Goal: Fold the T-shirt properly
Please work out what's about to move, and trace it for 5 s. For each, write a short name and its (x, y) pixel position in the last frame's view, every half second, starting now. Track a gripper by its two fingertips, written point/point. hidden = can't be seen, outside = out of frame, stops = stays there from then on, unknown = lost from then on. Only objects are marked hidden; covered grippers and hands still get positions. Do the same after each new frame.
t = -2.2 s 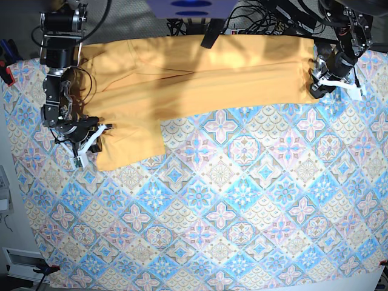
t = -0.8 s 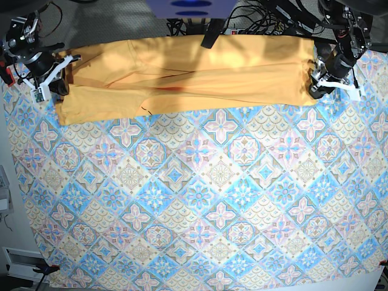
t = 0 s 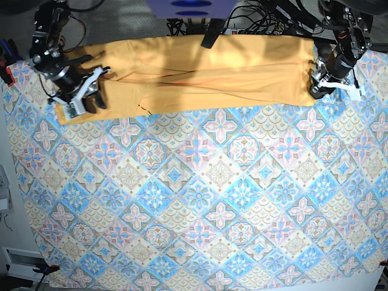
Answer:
yellow T-shirt: (182, 76) (182, 76) (182, 76) (182, 76) (182, 76) (181, 75) (195, 79) (199, 83) (183, 82) (175, 82) (173, 82)
robot's left gripper: (318, 89)/(311, 94) (316, 81)/(309, 86) (319, 75)/(310, 81) (323, 72)/(308, 80) (312, 72)/(297, 80) (302, 74)/(300, 75) (314, 91)/(313, 91) (326, 101)/(324, 101) (265, 98)/(264, 98) (233, 91)/(231, 91) (232, 87)/(222, 89)
robot's right gripper: (101, 99)/(92, 103) (134, 93)/(130, 96) (134, 93)/(130, 96) (134, 93)/(130, 96) (134, 92)/(130, 95) (134, 92)/(130, 95) (135, 92)/(130, 95) (141, 89)/(137, 92) (142, 81)/(138, 84) stops

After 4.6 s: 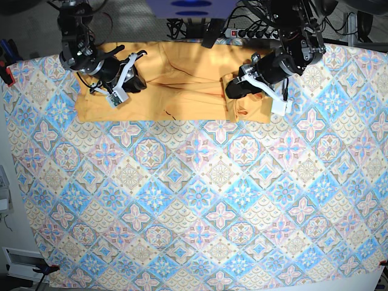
robot's left gripper: (230, 91)/(229, 91) (231, 87)/(222, 88) (263, 95)/(254, 96) (258, 94)/(246, 92) (250, 88)/(238, 84) (262, 97)/(249, 93) (264, 102)/(252, 98) (239, 89)/(237, 88) (210, 76)/(209, 75) (220, 75)/(208, 67) (292, 104)/(277, 103)
robot's right gripper: (142, 81)/(138, 84) (142, 82)/(138, 84) (142, 82)/(138, 85) (142, 82)/(138, 85) (142, 82)/(138, 85) (142, 85)/(138, 88) (142, 85)/(137, 87) (142, 87)/(137, 90) stops

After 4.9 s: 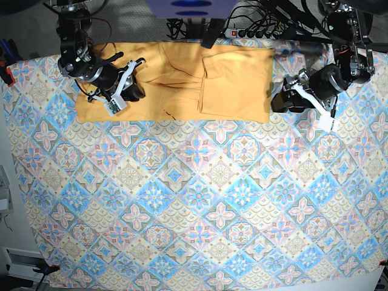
yellow T-shirt: (173, 82) (173, 82) (173, 82) (174, 82) (175, 84) (175, 85) (177, 87) (189, 83) stops
robot's left gripper: (287, 106)/(271, 104) (287, 90)/(273, 92) (272, 81)/(259, 83) (262, 84)/(260, 84) (263, 89)/(260, 90) (271, 92)/(264, 94) (257, 97)/(255, 98) (280, 94)/(278, 94) stops
robot's right gripper: (142, 89)/(137, 92) (143, 88)/(139, 91) (142, 89)/(138, 92) (142, 89)/(138, 91) (142, 92)/(138, 95) (143, 92)/(138, 95) (142, 91)/(138, 94) (110, 91)/(100, 95) (116, 84)/(102, 90) (114, 77)/(99, 82) (116, 80)/(102, 84)

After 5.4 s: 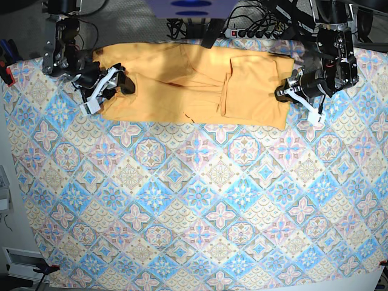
yellow T-shirt: (192, 84) (185, 96) (187, 107) (200, 115) (217, 117) (223, 115) (226, 114) (228, 112) (231, 112) stops
robot's left gripper: (279, 94)/(278, 94) (275, 94)/(274, 95) (255, 106)/(253, 107) (256, 111)/(254, 112) (256, 114)/(255, 114) (254, 112)/(252, 113) (254, 112)/(252, 113) (268, 111)/(262, 113) (266, 110)/(259, 112) stops
robot's right gripper: (134, 80)/(120, 85) (125, 88)/(123, 88) (113, 132)/(112, 133) (157, 134)/(155, 136) (216, 123)/(214, 125) (245, 116)/(244, 118) (240, 127)/(229, 135) (214, 127)/(203, 136) (213, 108)/(209, 111) (236, 106)/(235, 108) (221, 106)/(215, 116)

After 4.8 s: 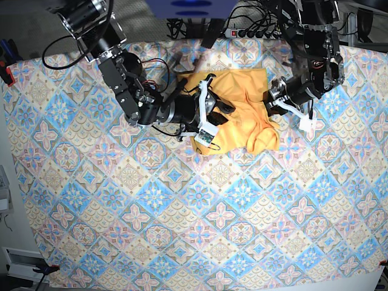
robot's left gripper: (266, 107)/(259, 110) (266, 107)/(259, 110) (266, 107)/(259, 110) (266, 107)/(259, 109) (264, 107)/(257, 110) (264, 107)/(257, 110) (264, 107)/(257, 109) (265, 107)/(258, 110) (294, 101)/(289, 105) (291, 98)/(287, 103) (292, 95)/(287, 99)
robot's right gripper: (227, 102)/(221, 112) (231, 98)/(230, 101) (244, 85)/(244, 88) (217, 108)/(210, 121) (217, 93)/(210, 106) (223, 95)/(216, 108) (224, 104)/(223, 106) (252, 84)/(252, 91) (239, 111)/(235, 122) (226, 121)/(222, 129) (208, 122)/(204, 129)

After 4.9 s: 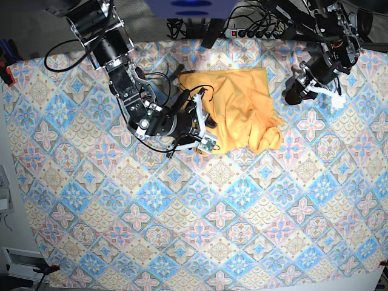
yellow T-shirt: (232, 112) (234, 111) (235, 110) (235, 110) (235, 110) (236, 110) (238, 110) (237, 111) (234, 114) (230, 118) (229, 121)
robot's left gripper: (292, 95)/(287, 99) (291, 94)/(287, 99) (297, 101)/(291, 104) (274, 105)/(267, 106) (256, 129)/(248, 130) (294, 124)/(286, 126) (282, 120)/(274, 121) (243, 90)/(234, 88) (245, 81)/(236, 80) (248, 106)/(239, 105) (243, 134)/(234, 132)
robot's right gripper: (206, 123)/(202, 131) (245, 89)/(242, 98) (246, 109)/(242, 117) (237, 114)/(233, 122) (200, 128)/(200, 128) (197, 127)/(196, 127) (203, 125)/(203, 125) (210, 155)/(210, 155) (208, 137)/(208, 137) (177, 126)/(177, 126) (168, 112)/(167, 112)

